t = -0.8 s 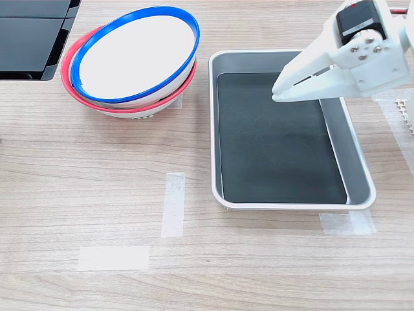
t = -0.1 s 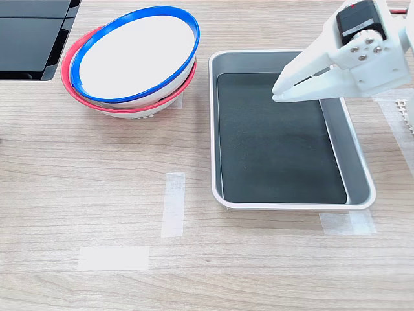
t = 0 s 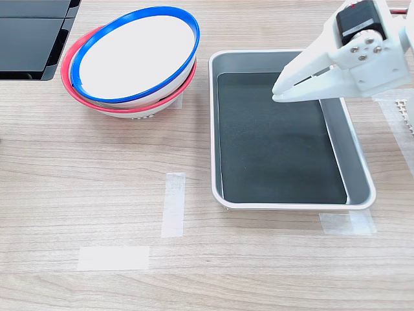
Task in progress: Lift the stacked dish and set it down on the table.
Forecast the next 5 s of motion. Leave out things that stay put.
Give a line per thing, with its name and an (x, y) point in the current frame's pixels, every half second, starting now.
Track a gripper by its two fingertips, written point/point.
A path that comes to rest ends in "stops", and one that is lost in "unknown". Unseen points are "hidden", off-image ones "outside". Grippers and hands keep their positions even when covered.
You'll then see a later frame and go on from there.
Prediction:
white dish with blue rim: (135, 56) (135, 56) (135, 56) (135, 56) (135, 56) (135, 56) (119, 102) (103, 148) (87, 194) (97, 196) (107, 198)
white robot gripper: (273, 91)/(273, 98) (273, 91)/(273, 98) (274, 89)/(274, 96) (270, 76)/(273, 84) (225, 56)/(236, 71) (180, 37)/(200, 57) (173, 75)/(190, 92) (166, 114)/(180, 127) (158, 152)/(170, 162) (192, 127)/(202, 135) (226, 102)/(234, 107)

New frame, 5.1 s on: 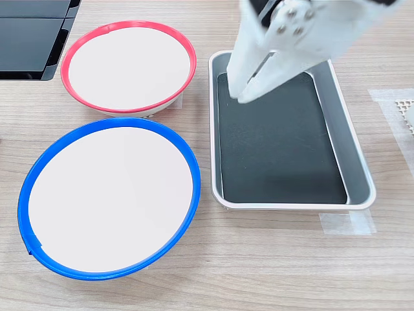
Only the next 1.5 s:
white robot gripper: (233, 97)/(240, 102) (264, 70)/(263, 77) (272, 89)/(272, 96) (273, 91)/(273, 98)

